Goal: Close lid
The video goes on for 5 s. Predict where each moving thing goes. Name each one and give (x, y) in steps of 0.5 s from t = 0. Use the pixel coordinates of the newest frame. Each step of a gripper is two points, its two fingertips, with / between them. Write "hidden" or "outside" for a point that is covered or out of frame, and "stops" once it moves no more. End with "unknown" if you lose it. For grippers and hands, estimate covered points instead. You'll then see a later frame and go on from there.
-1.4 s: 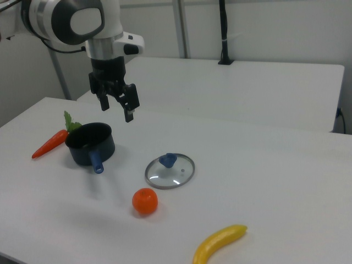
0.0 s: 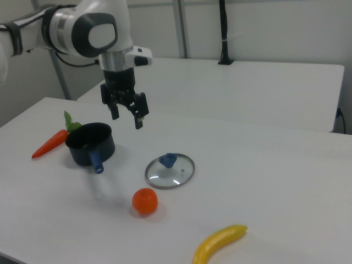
glass lid with blue knob: (170, 170) (170, 170) (170, 170) (170, 170) (170, 170) (170, 170) (169, 169) (164, 162) (160, 154) (151, 147) (122, 142)
gripper: (139, 128)/(117, 119) (165, 132)/(148, 120) (176, 149)/(163, 136) (176, 160)/(164, 149) (176, 162)/(164, 150) (176, 164)/(164, 153) (174, 166)/(166, 158) (174, 165)/(166, 157) (167, 147)/(159, 139) (155, 142)/(147, 135) (120, 137)/(113, 130)

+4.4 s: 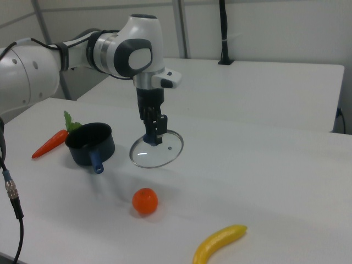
glass lid with blue knob: (156, 148) (125, 143) (112, 140) (99, 137) (91, 135) (89, 133) (88, 131) (87, 133) stops
gripper: (159, 144)/(151, 136) (127, 137)/(119, 130) (103, 133)/(97, 126) (92, 131)/(87, 124) (91, 130)/(87, 123) (88, 127)/(83, 119) (87, 129)/(82, 121) (87, 130)/(80, 120) (85, 132)/(79, 124) (83, 133)/(77, 125) (82, 117)/(71, 105)

